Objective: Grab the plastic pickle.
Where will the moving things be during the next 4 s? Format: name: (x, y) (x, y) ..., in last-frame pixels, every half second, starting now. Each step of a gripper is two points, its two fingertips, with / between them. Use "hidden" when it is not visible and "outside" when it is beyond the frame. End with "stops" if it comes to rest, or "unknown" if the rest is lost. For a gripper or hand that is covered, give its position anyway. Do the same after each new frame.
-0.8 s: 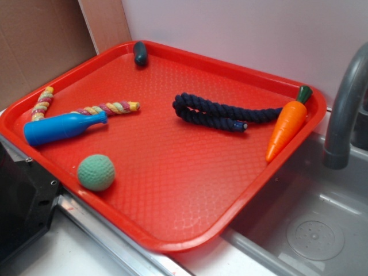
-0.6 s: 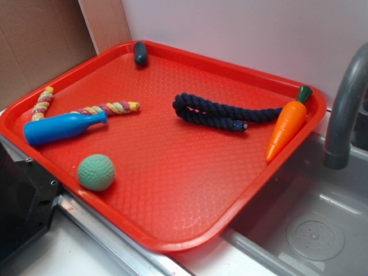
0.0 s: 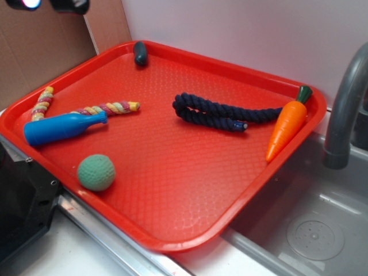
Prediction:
dark green plastic pickle: (140, 53) (140, 53) (140, 53) (140, 53) (140, 53) (140, 53) (119, 42) (92, 28) (76, 19)
black robot gripper: (31, 7)/(62, 10) (61, 27)/(97, 24) (71, 40)/(106, 36) (85, 49)/(118, 44) (102, 54)/(133, 49) (119, 60)/(147, 55) (105, 48)/(129, 44) (84, 32)/(103, 30) (71, 23)/(87, 22)

